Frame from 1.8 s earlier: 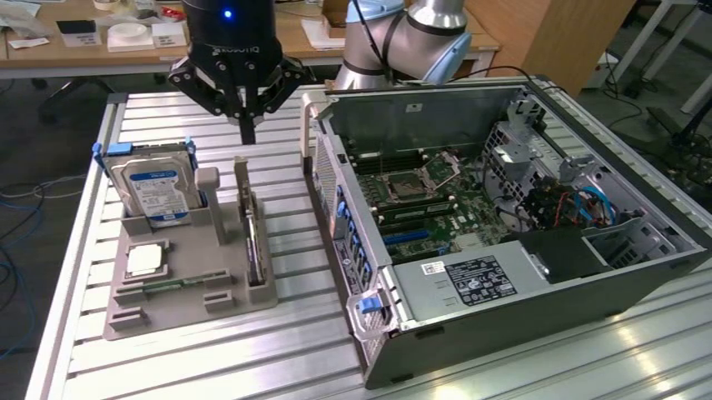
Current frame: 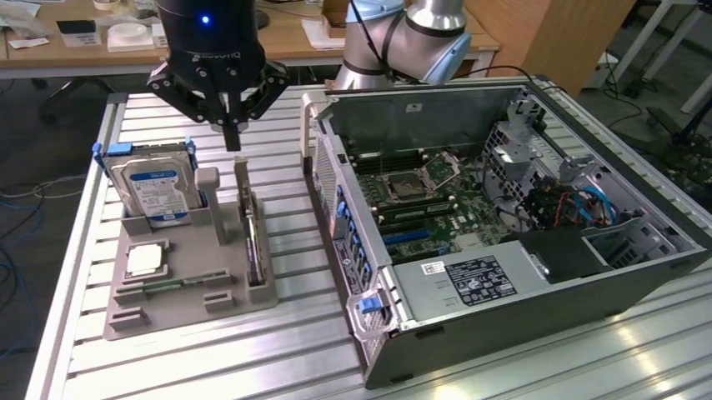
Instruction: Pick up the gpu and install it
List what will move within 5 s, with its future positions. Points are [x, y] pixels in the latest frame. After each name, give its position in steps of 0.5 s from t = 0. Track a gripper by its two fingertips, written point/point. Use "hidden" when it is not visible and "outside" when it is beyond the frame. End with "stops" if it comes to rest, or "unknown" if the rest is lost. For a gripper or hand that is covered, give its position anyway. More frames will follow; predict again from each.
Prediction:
gripper: [234, 148]/[234, 148] [234, 148]/[234, 148] [234, 148]/[234, 148] [235, 148]/[233, 148] [245, 148]/[223, 149] [254, 146]/[214, 148] [259, 144]/[208, 148] [259, 145]/[208, 149] [260, 148]/[210, 152] stops

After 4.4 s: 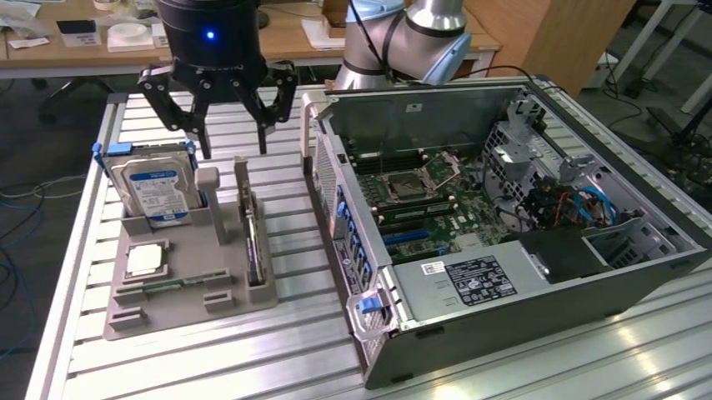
gripper: [260, 151]/[210, 155] [261, 153]/[211, 157] [261, 155]/[211, 159] [261, 157]/[212, 162] [262, 159]/[213, 164] [262, 162]/[213, 166] [262, 163]/[214, 168] [262, 165]/[214, 170] [263, 168]/[215, 173] stops

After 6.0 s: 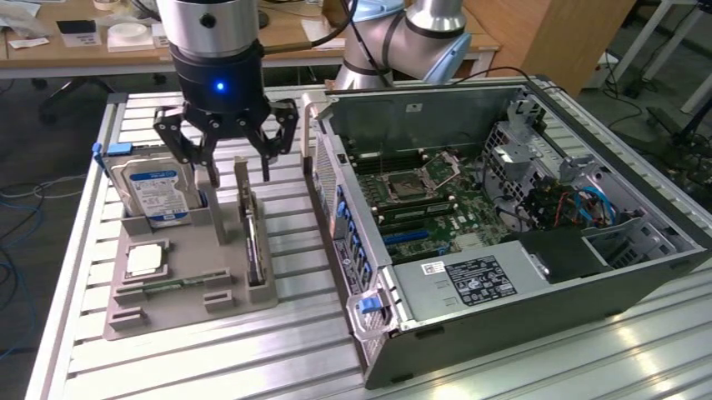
gripper: [264, 178]/[217, 183] [264, 180]/[218, 185] [264, 183]/[219, 188] [265, 187]/[219, 192] [265, 192]/[220, 197] [265, 196]/[221, 202] [266, 201]/[222, 209] [267, 208]/[222, 215] [268, 215]/[223, 222] [268, 220]/[224, 228] [269, 222]/[225, 230]

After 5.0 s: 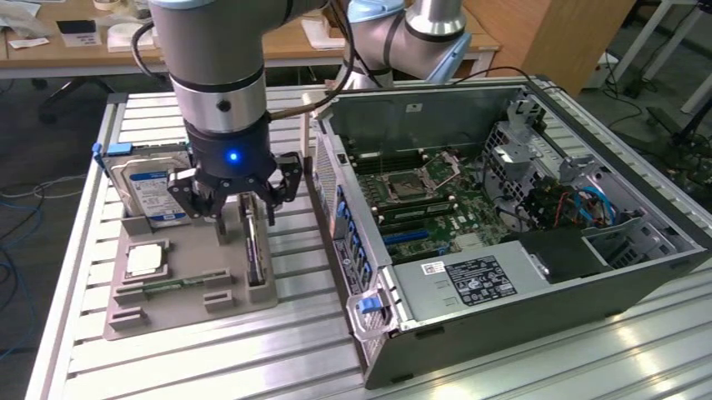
gripper: [269, 222]/[225, 230] [269, 225]/[225, 233] [269, 228]/[226, 236] [269, 227]/[227, 235] [269, 229]/[228, 237] [269, 233]/[228, 241] [269, 236]/[229, 243] [269, 237]/[230, 245] [269, 238]/[230, 246] [268, 239]/[232, 246] [265, 240]/[236, 246]

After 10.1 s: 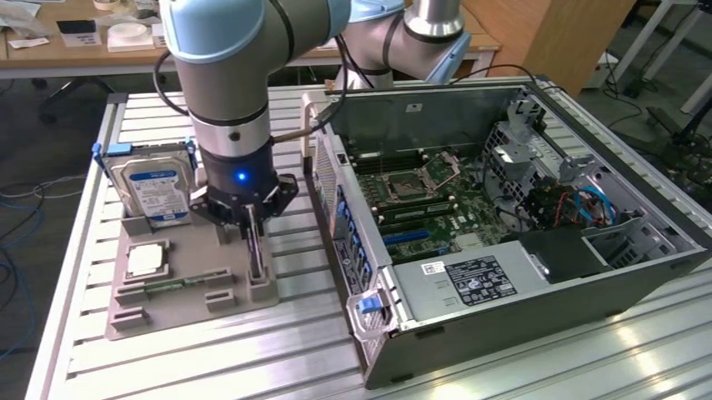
graphics card: [251, 226] [251, 223] [250, 221] [249, 218] [249, 214] [249, 211] [248, 208] [248, 204] [248, 202] stops
gripper: [258, 233]/[245, 236] [258, 231]/[245, 233] [258, 228]/[244, 230] [257, 225]/[244, 228] [257, 222]/[243, 224] [256, 219]/[243, 221] [256, 216]/[242, 218] [256, 212]/[242, 215] [255, 209]/[241, 211] stops

